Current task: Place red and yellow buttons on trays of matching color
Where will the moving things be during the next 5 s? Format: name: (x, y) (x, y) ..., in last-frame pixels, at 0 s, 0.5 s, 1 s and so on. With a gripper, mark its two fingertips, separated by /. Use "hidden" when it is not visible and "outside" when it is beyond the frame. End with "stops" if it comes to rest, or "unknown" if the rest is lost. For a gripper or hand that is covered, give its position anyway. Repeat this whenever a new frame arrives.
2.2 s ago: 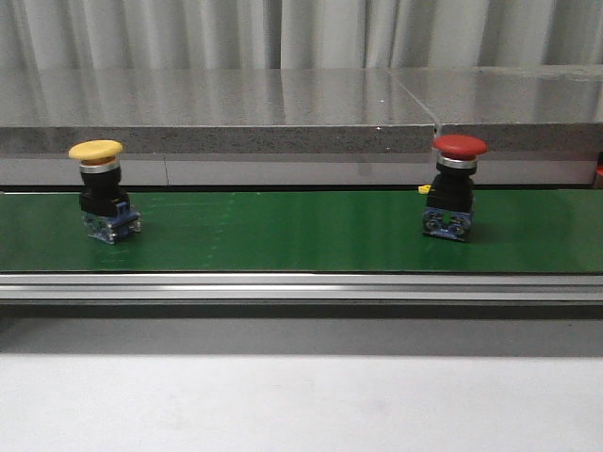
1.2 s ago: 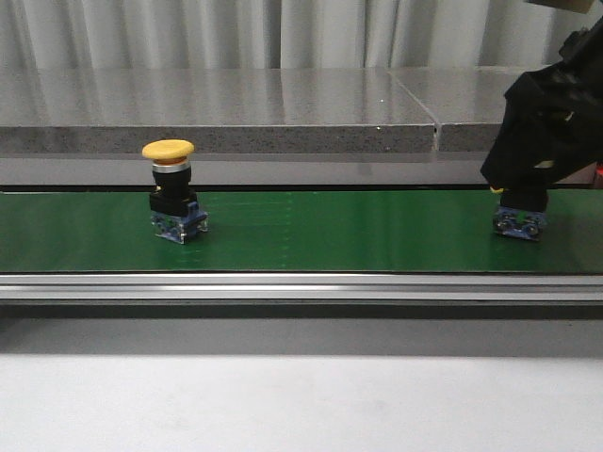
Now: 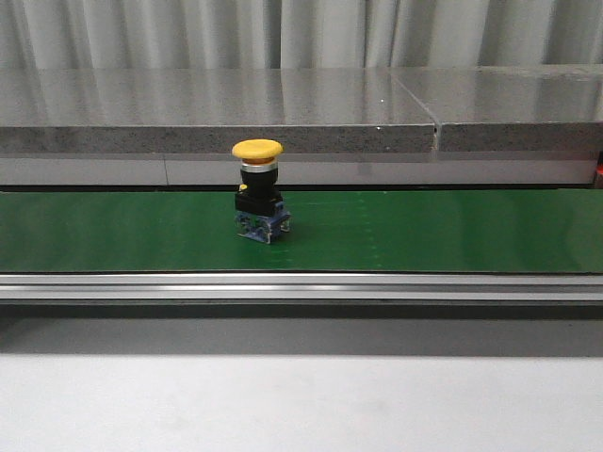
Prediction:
yellow push button: (260, 191) (297, 190) (333, 190) (368, 190) (403, 190) (441, 190) (479, 190) (516, 189) (554, 189) (584, 187) (600, 186)
robot's right gripper: outside outside outside outside outside outside outside outside (588, 158)/outside (579, 176)/outside outside

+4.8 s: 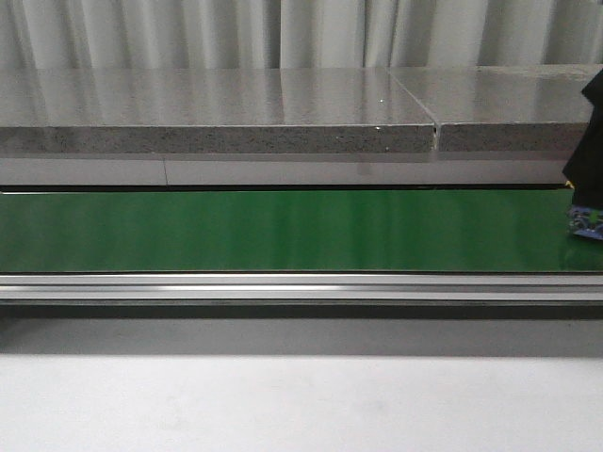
robot's right gripper: (590, 171)/outside outside outside outside outside outside outside outside outside outside outside

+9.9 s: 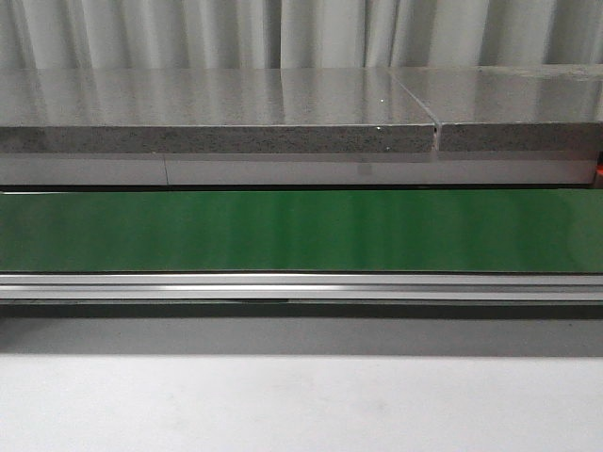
red push button: hidden hidden hidden hidden hidden (0, 196) (23, 193) (46, 189) (76, 187) (119, 186) (155, 186)

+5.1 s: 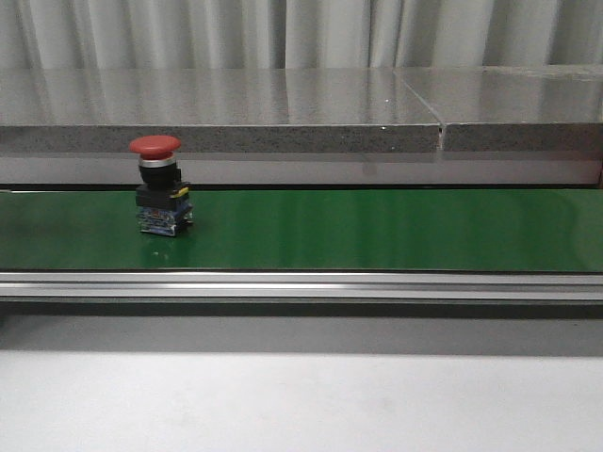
red push button: (161, 186) (189, 186) (224, 186) (257, 186) (295, 186) (331, 186) (367, 186) (402, 186) (437, 185) (473, 185) (508, 185)
yellow push button: hidden hidden hidden hidden hidden hidden (9, 194) (33, 191) (60, 188) (93, 188) (125, 188)
robot's left gripper: outside outside outside outside outside outside/(17, 105) outside outside outside stops

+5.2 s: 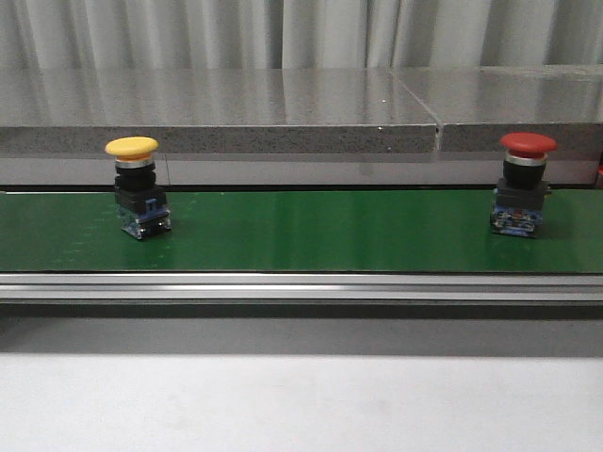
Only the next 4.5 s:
red push button: (522, 185) (560, 184) (591, 162) hidden hidden hidden hidden hidden hidden hidden
yellow push button: (139, 188) (174, 188) (208, 188) (242, 188) (276, 187) (312, 187) (346, 187) (378, 187) (412, 187) (449, 186)
robot's right gripper: outside (566, 155)/outside (565, 159)/(596, 160) outside outside outside outside outside outside outside

